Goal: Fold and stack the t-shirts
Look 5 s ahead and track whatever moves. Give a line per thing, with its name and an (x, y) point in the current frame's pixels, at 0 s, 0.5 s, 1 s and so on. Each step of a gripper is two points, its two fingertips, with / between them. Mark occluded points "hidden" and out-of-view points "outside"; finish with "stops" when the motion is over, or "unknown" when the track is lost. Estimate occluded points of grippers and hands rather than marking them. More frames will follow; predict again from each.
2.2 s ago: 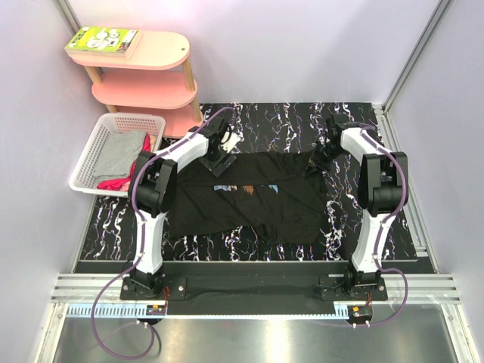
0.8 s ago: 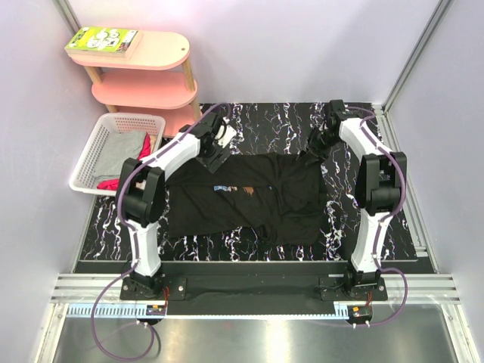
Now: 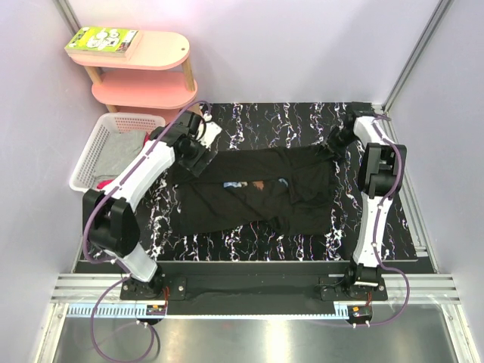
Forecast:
black t-shirt: (255, 190) (271, 178) (271, 178) (271, 178) (271, 178) (271, 177) (268, 178) (264, 180) (262, 184) stops
robot's left gripper: (183, 158)/(200, 172) (202, 181)/(214, 199) (205, 206)/(214, 225) (216, 216)/(224, 233) (213, 225)/(220, 238) (212, 228)/(212, 228) (191, 225)/(191, 225) (177, 226)/(177, 226) (179, 217)/(179, 217) stops
robot's right gripper: (317, 155)/(323, 160) (320, 137)/(326, 143) (321, 129)/(326, 135) (305, 138)/(310, 144) (304, 147)/(309, 153) (305, 147)/(310, 152) (309, 147)/(314, 152) (308, 147)/(313, 153) (317, 142)/(327, 151) (317, 212)/(328, 220) (326, 209)/(339, 217)

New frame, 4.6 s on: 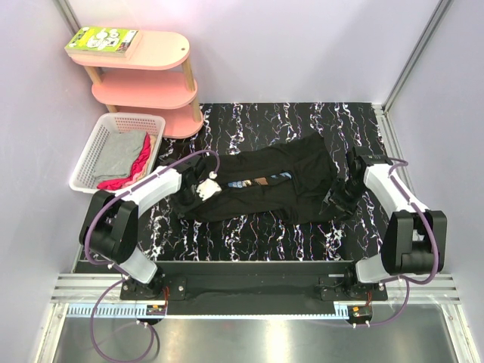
robot's left gripper: (180, 216)/(180, 216) (180, 216)/(180, 216) (180, 216)/(180, 216) (180, 216)/(180, 216) (173, 222)/(173, 222) (165, 219)/(165, 219) (163, 173)/(164, 173) (157, 162)/(173, 179) (175, 192)/(188, 212) (186, 170)/(201, 189) (183, 174)/(197, 192)
robot's right gripper: (321, 213)/(333, 221) (325, 210)/(338, 217) (326, 217)/(333, 221) (329, 221)/(329, 221) (325, 231)/(325, 231) (326, 210)/(326, 210) (332, 174)/(332, 174) (325, 156)/(336, 168) (316, 189)/(327, 201) (313, 194)/(324, 205) (315, 199)/(319, 203)

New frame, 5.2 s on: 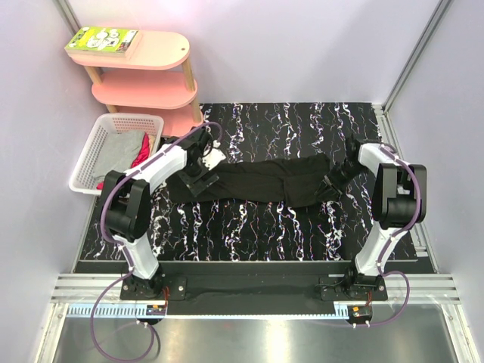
robot's left gripper: (181, 176)/(196, 194) (173, 183)/(187, 202) (169, 182)/(184, 201) (167, 184)/(182, 203) (167, 185)/(182, 203) (168, 183)/(184, 201) (168, 183)/(184, 201) (169, 186)/(184, 204) (169, 187)/(185, 205) (168, 189)/(184, 207) (169, 192)/(185, 209)
robot's right gripper: (316, 194)/(318, 196) (315, 162)/(317, 164) (313, 179)/(318, 186) (313, 163)/(316, 166) (316, 178)/(325, 187) (316, 189)/(325, 198) (320, 189)/(323, 193) (322, 188)/(322, 188) (318, 188)/(328, 196) (318, 187)/(325, 193) (321, 188)/(321, 188)

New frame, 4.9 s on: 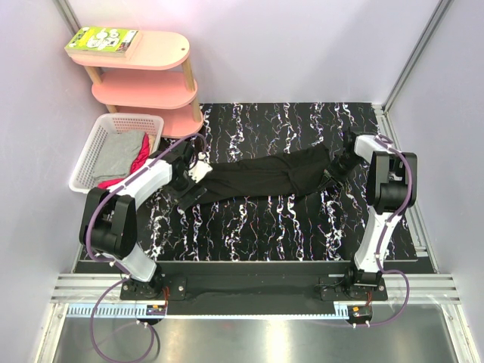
black t-shirt: (256, 176) (256, 179) (258, 182) (261, 191) stops
robot's left gripper: (169, 191)/(185, 209) (170, 192)/(186, 210) (170, 192)/(186, 209) (169, 189)/(185, 206) (163, 174)/(181, 189) (180, 164)/(197, 179) (179, 172)/(196, 187) (177, 174)/(194, 189) (178, 159)/(196, 174) (175, 165)/(192, 178) (180, 170)/(188, 176)
robot's right gripper: (321, 188)/(321, 188) (324, 188)/(324, 188) (320, 200)/(320, 200) (318, 193)/(329, 205) (318, 187)/(329, 199) (324, 201)/(336, 212) (331, 193)/(342, 202) (332, 193)/(338, 199) (332, 200)/(333, 201) stops

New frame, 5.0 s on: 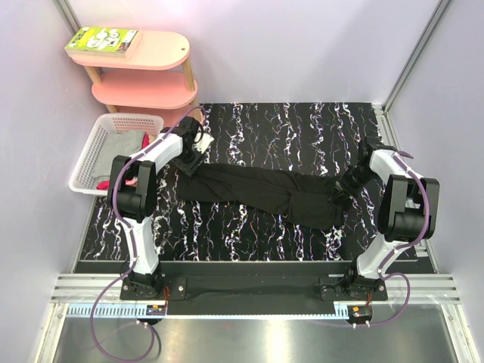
black t-shirt: (262, 193) (262, 192) (262, 192) (262, 192) (262, 192) (262, 192) (262, 192) (261, 192) (260, 193) (263, 204) (260, 207)
robot's left gripper: (180, 170)/(189, 176) (184, 173)/(184, 173) (174, 151)/(175, 151) (175, 168)/(187, 178) (178, 164)/(189, 172) (181, 169)/(186, 172) (184, 171)/(184, 171) (181, 167)/(181, 167) (168, 173)/(168, 173) (162, 203)/(162, 203) (153, 213)/(153, 213)
robot's right gripper: (331, 200)/(331, 200) (331, 198)/(331, 198) (331, 187)/(331, 187) (329, 200)/(329, 200) (329, 199)/(329, 199) (329, 199)/(329, 199) (329, 199)/(329, 199) (329, 198)/(329, 198) (324, 208)/(324, 208) (325, 237)/(325, 237) (326, 241)/(326, 241)

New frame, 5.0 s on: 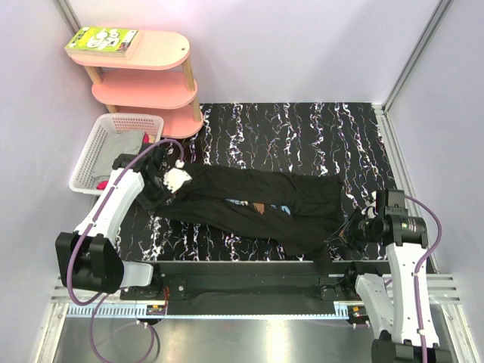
black t-shirt: (260, 207) (261, 202) (261, 200) stops
robot's left gripper: (153, 213)/(153, 213) (169, 170)/(169, 170) (171, 163)/(186, 177) (178, 167)/(194, 185) (179, 188)/(194, 203) (175, 182)/(192, 194) (180, 171)/(197, 181) (180, 181)/(197, 191) (179, 183)/(196, 194) stops
robot's right gripper: (326, 240)/(326, 240) (327, 224)/(327, 224) (328, 199)/(334, 206) (330, 183)/(336, 190) (289, 209)/(296, 211) (290, 223)/(298, 222) (294, 219)/(302, 218) (285, 218)/(294, 216) (288, 222)/(296, 219) (294, 222)/(294, 222) (312, 191)/(312, 191)

